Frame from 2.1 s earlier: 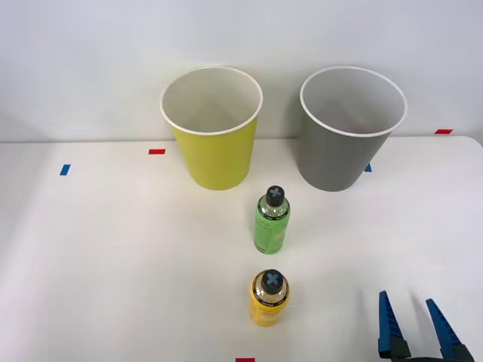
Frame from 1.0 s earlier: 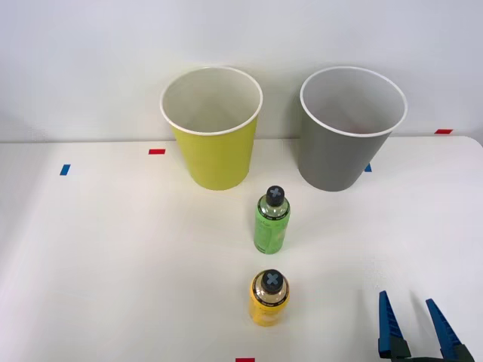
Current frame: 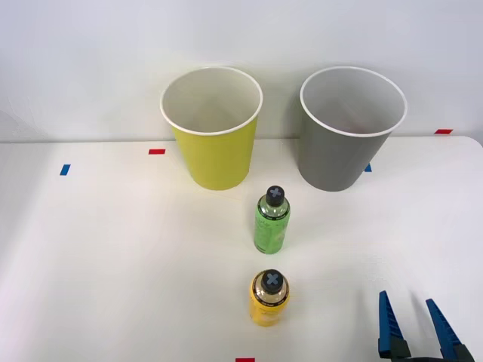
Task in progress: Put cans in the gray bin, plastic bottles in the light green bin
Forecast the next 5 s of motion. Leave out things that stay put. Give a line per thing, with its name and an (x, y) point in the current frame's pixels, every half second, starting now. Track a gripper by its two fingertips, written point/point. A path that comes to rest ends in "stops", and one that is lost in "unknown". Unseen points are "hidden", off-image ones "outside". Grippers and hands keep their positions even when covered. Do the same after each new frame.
robot's right gripper: (386, 295)/(428, 302) (386, 295)/(428, 302) (373, 308)/(415, 303) (360, 321)/(408, 301) (339, 335)/(387, 306) (315, 345)/(359, 302) (295, 349)/(337, 298) (260, 333)/(303, 284) (239, 313)/(281, 269) (230, 299)/(272, 259) (246, 281)/(258, 270)

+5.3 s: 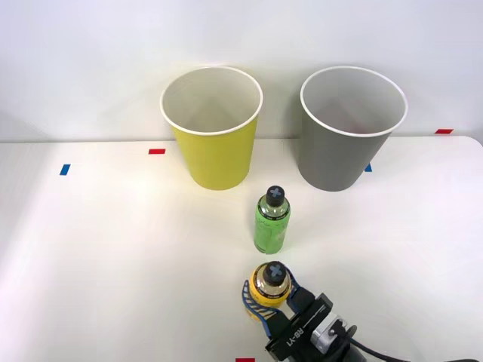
yellow-labeled plastic bottle: (267, 292) (246, 257) (231, 202) (228, 124) (229, 59) (230, 24) (217, 37) (208, 38) (215, 136) (206, 138) (224, 133)
robot's right gripper: (250, 275)/(259, 268) (233, 252)/(242, 244) (211, 175)/(222, 168) (205, 88)/(217, 83) (207, 13)/(218, 10) outside (195, 19)/(205, 15) (187, 16)/(200, 12) (169, 24)/(217, 6) (174, 12)/outside (234, 11)/(284, 1)

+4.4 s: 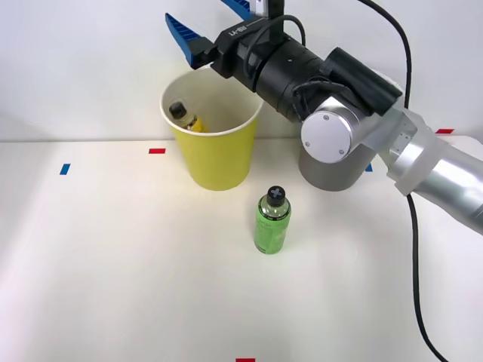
yellow-labeled plastic bottle: (202, 139) (223, 133) (222, 133) (219, 133) stops
robot's right gripper: (170, 16)/outside (219, 11)/outside (307, 33)/(352, 28) (358, 96)/(407, 85) (363, 147)/(410, 142) (363, 165)/(413, 167) (354, 171)/(408, 172) (347, 180)/(400, 178) (338, 211)/(383, 207) (330, 235)/(371, 225) (326, 267)/(368, 250)

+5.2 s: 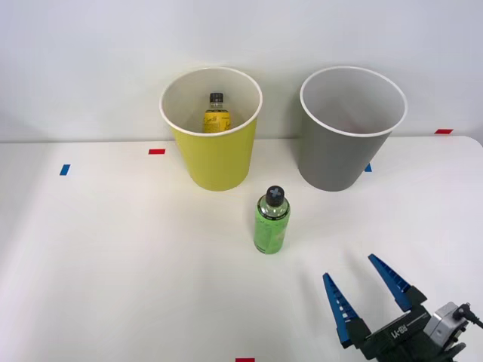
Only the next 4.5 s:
robot's right gripper: (328, 276)/(370, 258) (336, 284)/(379, 265) (337, 291)/(381, 272) (353, 303)/(399, 292) (356, 307)/(403, 299) (360, 308)/(407, 299) stops

